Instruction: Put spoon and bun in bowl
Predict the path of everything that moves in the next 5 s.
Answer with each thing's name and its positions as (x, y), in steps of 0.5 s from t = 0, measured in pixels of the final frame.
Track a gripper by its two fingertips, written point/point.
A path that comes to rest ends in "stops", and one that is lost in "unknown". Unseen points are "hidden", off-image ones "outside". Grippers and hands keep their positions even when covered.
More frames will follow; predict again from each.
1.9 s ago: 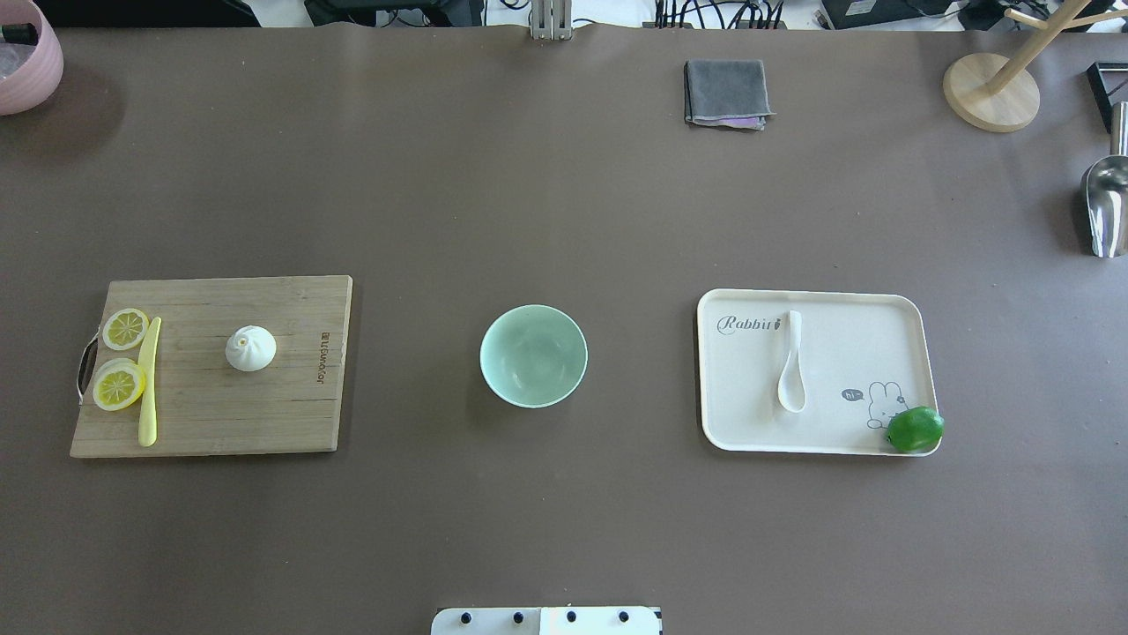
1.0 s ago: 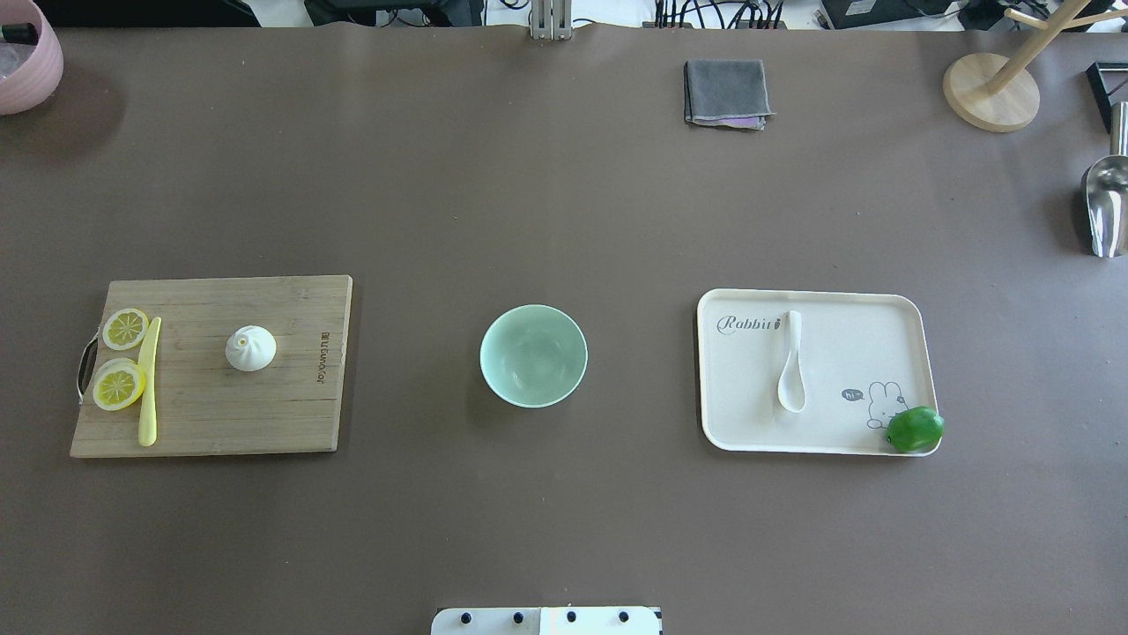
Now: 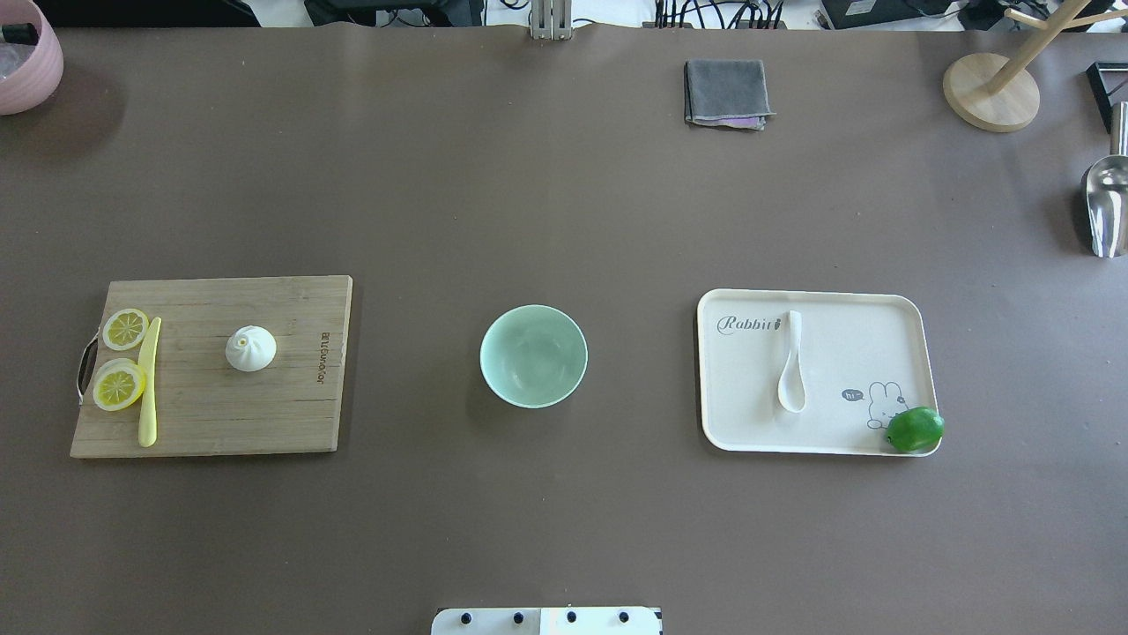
white ceramic spoon: (793, 363) (793, 363) (793, 363) (793, 363) (793, 363) (782, 361) (737, 346) hidden hidden (552, 346) (552, 346)
robot's left gripper: outside outside outside outside outside outside outside outside outside outside (56, 241)/(105, 263)
robot's right gripper: outside (995, 222)/(1065, 214) (851, 281)/(918, 286) (779, 329)/(838, 334) (769, 344)/(802, 346) (771, 343)/(783, 344) (680, 315)/(685, 316) (570, 301)/(575, 304) (542, 299)/(560, 307) (527, 269)/(598, 294) (645, 212)/(724, 221)

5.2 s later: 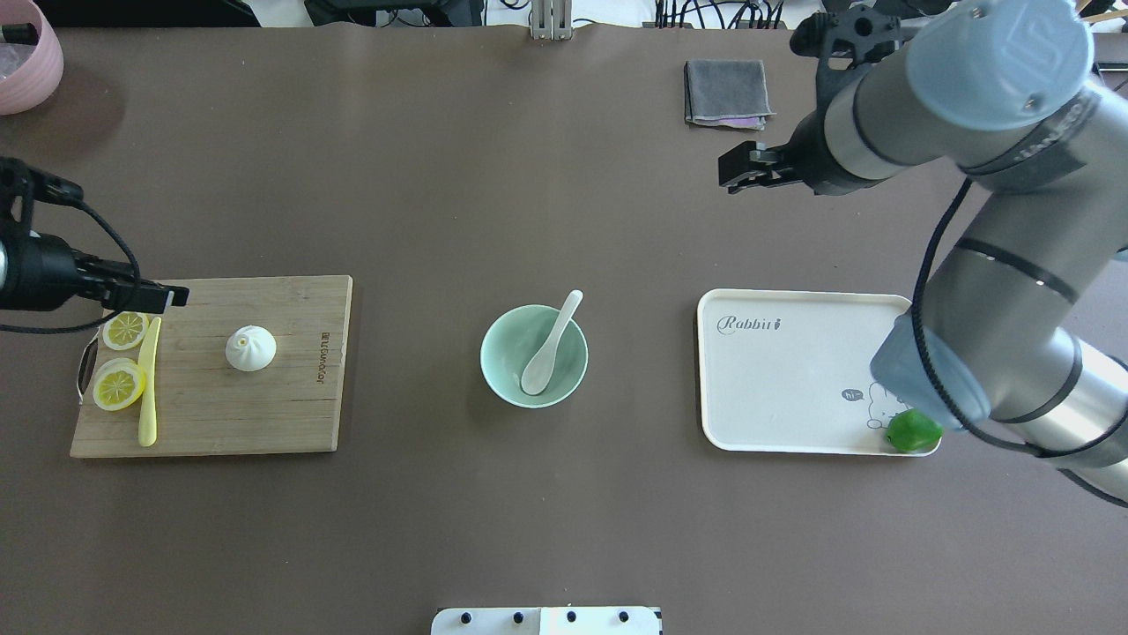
white steamed bun: (250, 347) (251, 347) (263, 343) (366, 310) (429, 335) (492, 362) (524, 377) stops
robot's left gripper: (125, 270)/(176, 293) (213, 331)/(263, 355) (255, 337)/(270, 345) (360, 307)/(369, 310) (467, 322)/(476, 323) (502, 343)/(550, 347) (499, 342)/(561, 349) (399, 280)/(464, 287) (187, 208)/(256, 223) outside/(12, 245) outside
robot's right gripper: (727, 186)/(806, 187) (884, 160)/(960, 149) (899, 161)/(975, 149) (938, 168)/(1014, 154) (966, 178)/(1040, 162) (976, 181)/(1051, 166) (1002, 185)/(1079, 171) (1119, 208)/outside outside outside outside

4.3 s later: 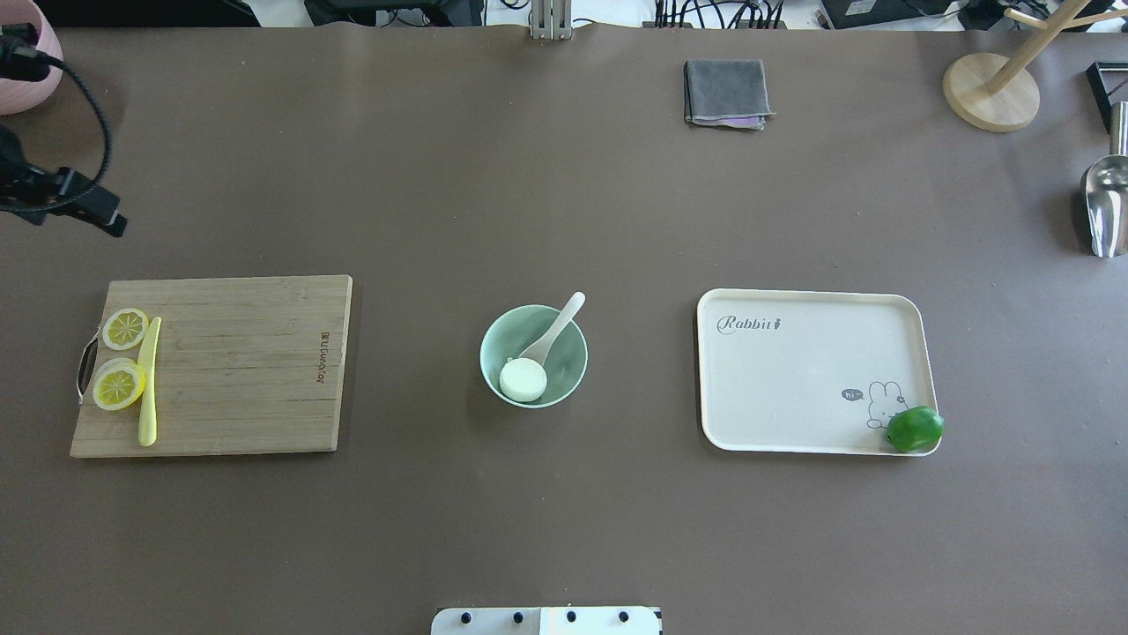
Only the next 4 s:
robot's left gripper: (53, 214)/(126, 226) outside outside outside outside outside stops

